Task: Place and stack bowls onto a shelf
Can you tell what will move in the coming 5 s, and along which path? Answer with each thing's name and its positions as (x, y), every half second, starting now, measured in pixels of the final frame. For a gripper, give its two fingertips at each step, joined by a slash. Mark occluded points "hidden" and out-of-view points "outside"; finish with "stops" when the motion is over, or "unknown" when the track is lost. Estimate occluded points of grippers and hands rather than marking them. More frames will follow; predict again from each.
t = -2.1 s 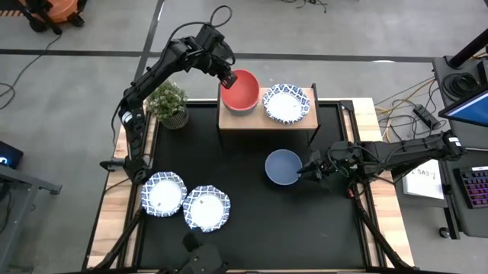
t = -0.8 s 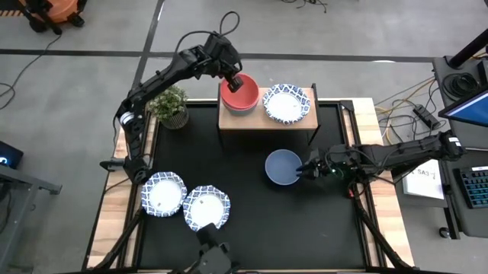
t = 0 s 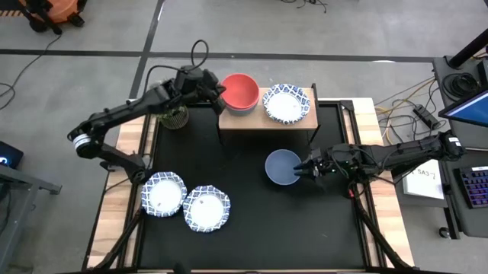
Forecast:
blue and white patterned plate: (207, 209) (207, 209) (207, 209) (207, 209) (207, 209) (207, 209) (217, 211) (265, 155) (275, 124) (285, 94) (288, 93)
left gripper: (226, 88)/(223, 91) (228, 91)/(225, 104) (220, 145)/(215, 158) (204, 205)/(194, 213) (201, 214)/(191, 223) (198, 218)/(194, 221) (207, 217)/(205, 219) (254, 163)/(252, 165) (265, 135)/(265, 137) (277, 107)/(277, 109) (279, 104)/(279, 106)
right gripper: (294, 168)/(294, 174) (294, 168)/(294, 174) (294, 173)/(295, 178) (294, 176)/(297, 180) (294, 174)/(297, 180) (294, 174)/(297, 180) (298, 177)/(300, 181) (303, 177)/(305, 181) stops

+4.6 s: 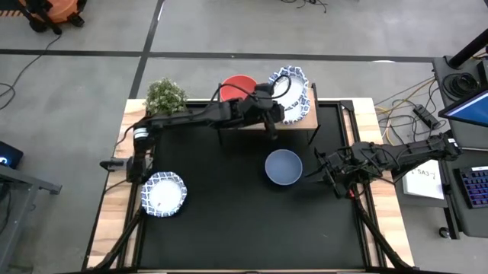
blue bowl: (284, 167) (284, 167) (284, 167) (284, 167) (284, 167) (284, 167) (284, 167) (284, 167) (278, 164) (270, 160) (246, 117)
blue and white patterned plate: (287, 88) (288, 95) (289, 101) stops
left gripper: (279, 101)/(279, 104) (279, 104)/(279, 107) (280, 107)/(280, 110) (285, 104)/(286, 112) (284, 105)/(285, 116) (281, 144)/(278, 157) (278, 163)/(274, 177) (278, 170)/(273, 180) (271, 170)/(267, 175) (259, 165)/(257, 168) (235, 126)/(234, 128)

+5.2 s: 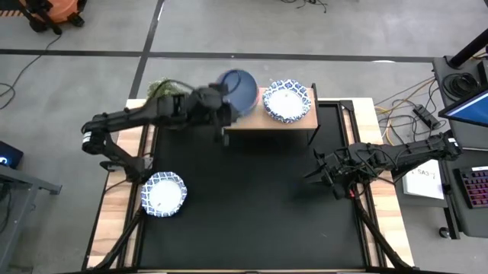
blue bowl: (236, 91) (236, 81) (238, 86) stops
left gripper: (229, 102)/(227, 104) (230, 91)/(229, 94) (231, 94)/(230, 97) (233, 97)/(230, 100) (233, 96)/(229, 101) (233, 94)/(228, 101) (234, 95)/(229, 104) (233, 96)/(228, 107) (214, 144)/(209, 155) (183, 195)/(172, 202) (181, 200)/(175, 208)

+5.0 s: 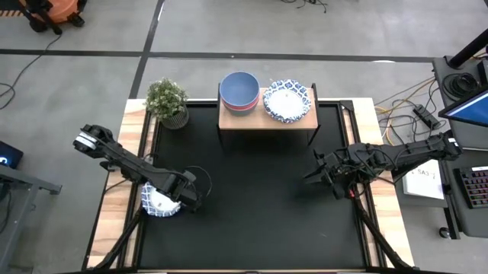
blue and white patterned plate: (164, 194) (206, 171) (249, 147) (277, 128) (284, 114) (291, 100) stops
left gripper: (181, 200)/(175, 208) (212, 178)/(207, 184) (243, 156)/(240, 160) (265, 137)/(264, 139) (274, 122)/(274, 125) (283, 107)/(284, 110) (276, 104)/(277, 117) (255, 117)/(253, 133) (239, 142)/(236, 157) (222, 154)/(220, 167) (198, 153)/(198, 162)
right gripper: (303, 178)/(306, 183) (308, 179)/(311, 185) (312, 180)/(316, 187) (315, 180)/(320, 188) (317, 179)/(322, 188) (319, 179)/(324, 188) (315, 160)/(318, 168) (307, 124)/(304, 130) (296, 114)/(292, 118) (295, 131)/(293, 136) (300, 146)/(300, 153)

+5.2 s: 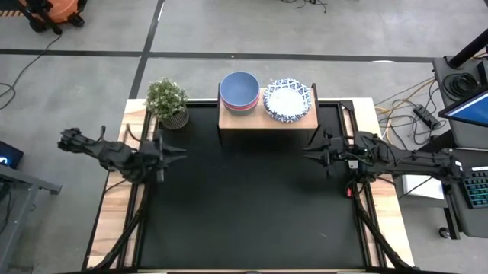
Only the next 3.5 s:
left gripper: (188, 150)/(188, 157) (181, 146)/(181, 148) (191, 154)/(191, 155) stops
right gripper: (303, 149)/(303, 156) (319, 152)/(319, 160) (313, 166)/(316, 172) (309, 167)/(311, 173) stops

